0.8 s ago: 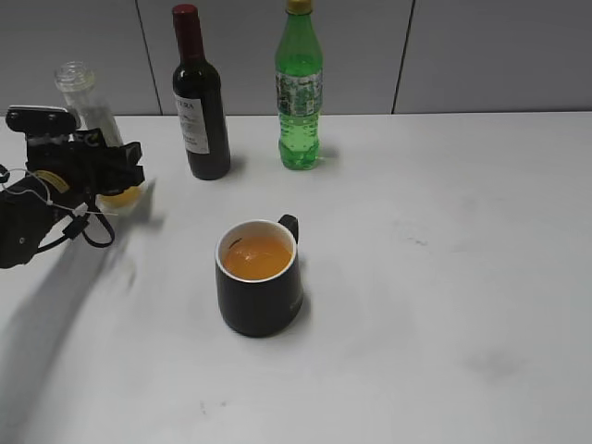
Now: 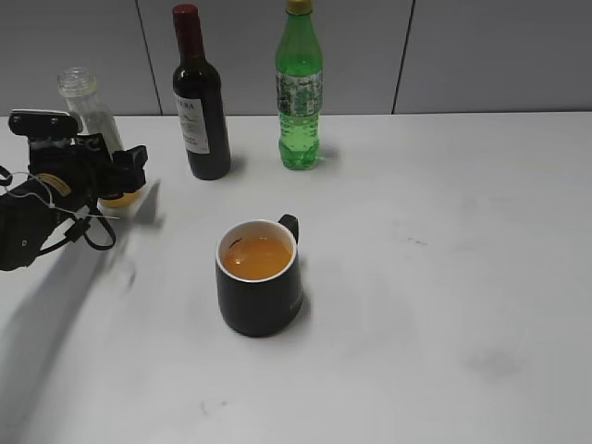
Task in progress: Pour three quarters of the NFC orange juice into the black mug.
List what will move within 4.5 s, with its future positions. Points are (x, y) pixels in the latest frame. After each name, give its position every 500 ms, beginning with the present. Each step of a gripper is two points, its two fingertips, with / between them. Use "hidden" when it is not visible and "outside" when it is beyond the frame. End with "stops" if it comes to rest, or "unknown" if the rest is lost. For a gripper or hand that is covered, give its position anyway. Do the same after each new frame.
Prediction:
robot's left gripper: (102, 145)/(144, 153) (96, 153)/(142, 162) (74, 175)/(123, 184) (38, 215)/(90, 225) outside/(29, 252) outside outside stops

